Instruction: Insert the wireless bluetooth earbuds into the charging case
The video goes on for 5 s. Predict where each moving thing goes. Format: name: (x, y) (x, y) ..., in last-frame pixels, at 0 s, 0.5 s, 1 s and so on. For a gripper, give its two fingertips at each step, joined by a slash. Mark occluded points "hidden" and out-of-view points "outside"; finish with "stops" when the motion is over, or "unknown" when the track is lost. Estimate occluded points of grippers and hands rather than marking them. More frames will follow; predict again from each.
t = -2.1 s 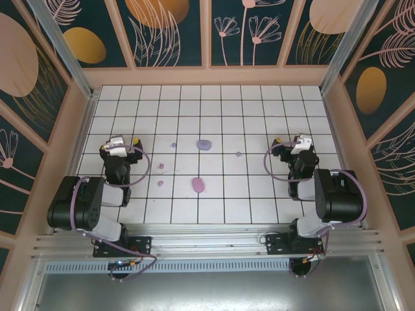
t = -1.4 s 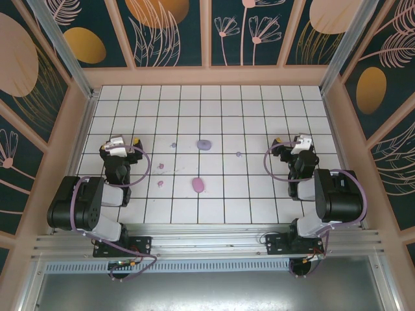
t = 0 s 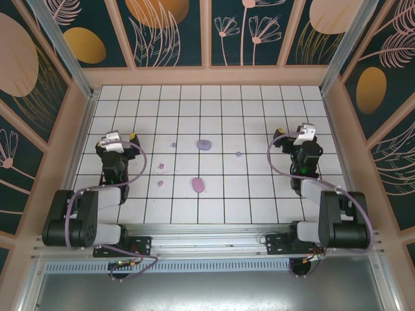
pink charging case: (198, 185) (198, 185) (198, 185) hidden hidden hidden hidden (203, 166) (204, 166) (204, 165) (205, 163)
robot's left gripper: (107, 140)/(130, 135) (113, 141)/(133, 135) (157, 166)/(174, 163) (158, 163)/(178, 161) (152, 161)/(173, 158) (152, 156)/(173, 157) (177, 153)/(189, 165) (187, 157)/(193, 176) (196, 156)/(199, 173) (201, 163)/(202, 174) (201, 166)/(202, 172)
robot's right gripper: (281, 129)/(303, 132) (247, 143)/(264, 144) (195, 179)/(213, 174) (190, 185)/(205, 180) (193, 188)/(205, 183) (198, 187)/(205, 183) (201, 170)/(205, 164) (205, 174)/(206, 166) stops

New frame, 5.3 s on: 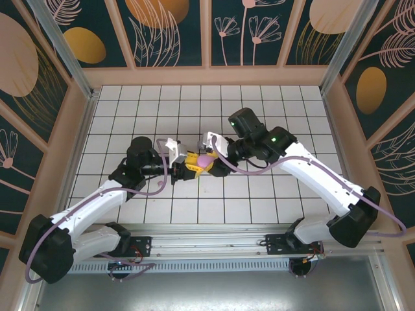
pink charging case: (206, 161) (204, 159) (202, 152) (202, 145) (201, 144) (200, 144) (201, 144) (201, 144) (202, 144) (201, 144) (200, 147)
robot's left gripper: (202, 162)/(203, 168) (200, 160)/(201, 166) (197, 153)/(199, 158) (198, 146)/(200, 151) (197, 142)/(201, 153) (201, 144)/(204, 154) (201, 143)/(204, 154) (201, 143)/(204, 153) (201, 142)/(204, 154) (201, 144)/(203, 152) (198, 147)/(200, 155)
robot's right gripper: (207, 170)/(208, 158) (215, 153)/(223, 138) (208, 137)/(219, 136) (203, 142)/(209, 144) (204, 142)/(206, 144) (205, 142)/(206, 144) (205, 141)/(207, 143) (206, 142)/(207, 144) (206, 142)/(207, 144) (205, 140)/(209, 145) (223, 138)/(231, 132)

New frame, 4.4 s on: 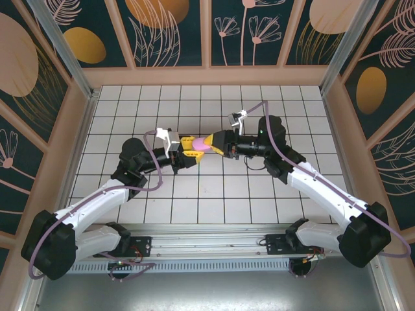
pink charging case: (202, 144) (200, 147) (199, 148) (199, 150) (196, 150) (191, 148) (185, 147) (179, 148) (173, 149) (168, 150) (166, 151)
robot's left gripper: (201, 144)/(203, 152) (199, 147)/(200, 154) (199, 151)/(200, 158) (199, 151)/(200, 158) (198, 152)/(199, 159) (194, 151)/(196, 158) (183, 151)/(187, 158) (174, 153)/(179, 159) (169, 154)/(173, 160) stops
robot's right gripper: (206, 141)/(207, 144) (220, 135)/(228, 133) (205, 158)/(215, 143) (203, 155)/(213, 139) (204, 139)/(217, 127) (212, 133)/(224, 125) (218, 139)/(225, 142) (175, 158)/(178, 159) (161, 160)/(164, 161) (160, 164)/(165, 165) (160, 165)/(165, 166)

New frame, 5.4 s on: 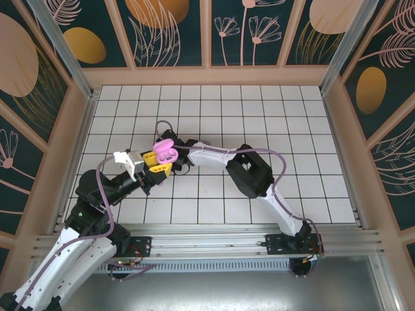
pink charging case: (165, 152) (167, 152) (176, 148) (189, 146) (199, 144) (206, 143) (208, 143) stops
robot's left gripper: (165, 155)/(170, 162) (166, 155)/(170, 162) (174, 152)/(178, 158) (188, 150)/(191, 156) (197, 146)/(201, 153) (203, 146)/(207, 152) (207, 145)/(211, 151) stops
robot's right gripper: (160, 165)/(164, 166) (165, 163)/(167, 163) (197, 152)/(199, 153) (227, 143)/(229, 144) (236, 142)/(238, 143) (233, 139)/(235, 139) (215, 141)/(217, 141) (212, 143)/(214, 143) (210, 145)/(212, 145) (207, 146)/(213, 146) (206, 146)/(213, 145)

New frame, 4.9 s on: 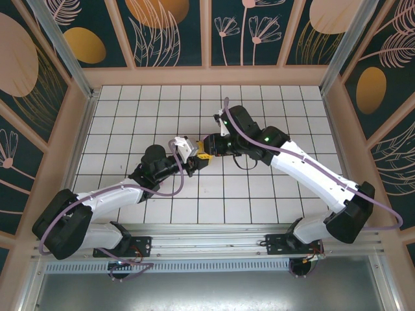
pink charging case: (211, 144) (206, 143) (196, 140) (181, 137) (170, 140) (163, 142) (160, 143) (160, 143) (160, 143) (165, 141) (169, 140)
pink earbud: hidden hidden (201, 143) (186, 140) (175, 143) (168, 145) (166, 146) (166, 146) (166, 146) (171, 144) (174, 143)
robot's left gripper: (208, 147)/(212, 153) (204, 147)/(208, 153) (194, 141)/(198, 147) (179, 141)/(183, 146) (169, 145)/(174, 150) (163, 146)/(168, 152) (160, 147)/(166, 152) (160, 147)/(165, 153) (160, 147)/(165, 153) (164, 145)/(169, 151) (173, 142)/(178, 147)
robot's right gripper: (206, 146)/(213, 146) (213, 137)/(220, 137) (229, 142)/(234, 144) (203, 173)/(207, 174) (169, 176)/(172, 177) (162, 183)/(166, 184) (156, 183)/(163, 183) (157, 184)/(164, 183) (161, 184)/(164, 183) (201, 179)/(204, 179) (218, 181)/(224, 181)

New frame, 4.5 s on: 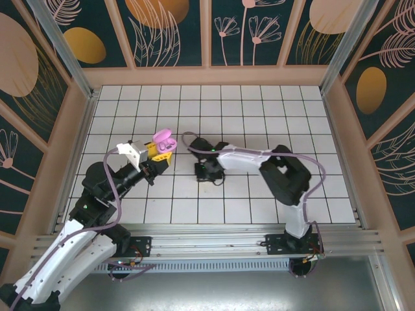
pink charging case: (165, 141) (169, 140) (172, 139) (174, 139) (174, 140) (177, 142) (181, 144) (184, 145) (186, 147) (188, 149) (189, 150)
pink earbud: (171, 144) (174, 143) (178, 142) (179, 142) (180, 143) (183, 145) (186, 147) (189, 149) (191, 151) (193, 153) (194, 154)
robot's left gripper: (164, 145)/(170, 151) (173, 142)/(178, 147) (173, 143)/(178, 149) (173, 143)/(178, 149) (173, 143)/(178, 149) (173, 143)/(178, 149) (175, 145)/(180, 150) (184, 149)/(188, 156) (189, 153)/(192, 160) stops
robot's right gripper: (201, 179)/(205, 179) (218, 180)/(224, 181) (220, 177)/(226, 177) (218, 178)/(225, 178) (219, 178)/(226, 178) (220, 180)/(225, 180) (223, 171)/(226, 171) (225, 142)/(228, 142) (206, 142)/(208, 141) (197, 147)/(199, 146) (197, 146)/(199, 145)

